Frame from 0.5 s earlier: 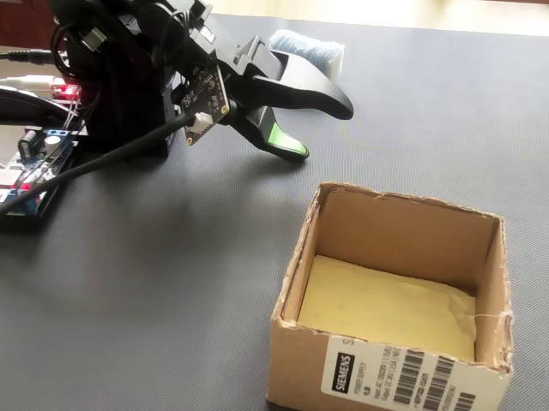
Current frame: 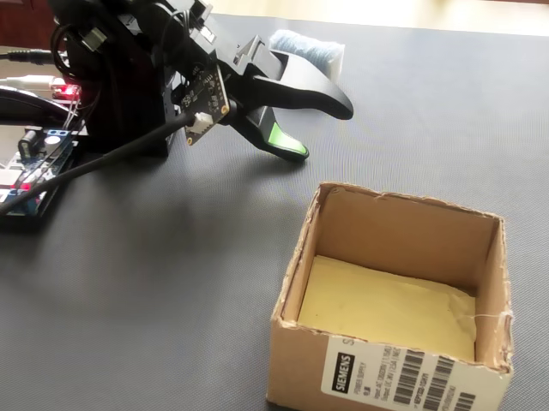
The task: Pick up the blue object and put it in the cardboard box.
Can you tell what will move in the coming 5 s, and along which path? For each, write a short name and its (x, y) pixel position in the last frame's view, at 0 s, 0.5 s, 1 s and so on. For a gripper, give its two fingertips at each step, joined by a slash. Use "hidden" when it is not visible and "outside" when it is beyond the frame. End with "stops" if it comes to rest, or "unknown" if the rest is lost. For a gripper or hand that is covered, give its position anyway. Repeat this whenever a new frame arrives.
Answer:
black robot gripper: (305, 156)/(350, 115) (305, 156)/(350, 115) (305, 156)/(350, 115) (305, 156)/(350, 115) (305, 156)/(350, 115) (306, 154)/(350, 112) (303, 131)/(346, 83) (291, 110)/(327, 58) (276, 98)/(311, 46) (287, 58)/(326, 5) (287, 59)/(325, 13)

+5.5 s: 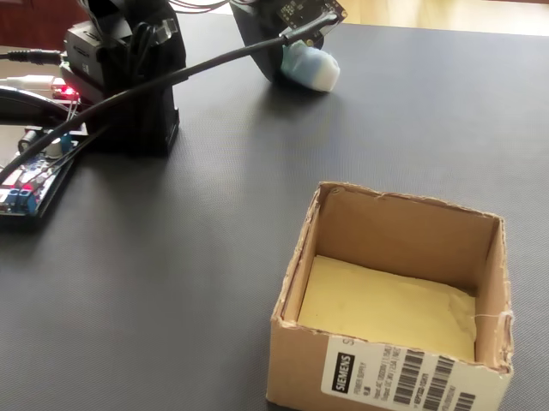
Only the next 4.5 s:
blue yarn-wrapped foam block: (309, 66) (349, 57) (389, 47) (424, 82) (426, 167) (419, 238) (435, 294) stops
black robot gripper: (282, 81)/(319, 45) (326, 71)/(364, 36) (370, 61)/(410, 27) (400, 92)/(458, 62) (408, 178)/(466, 159) (393, 212)/(443, 194) (396, 181)/(442, 148) (407, 104)/(456, 55) (355, 104)/(402, 58) (306, 146)/(352, 110)

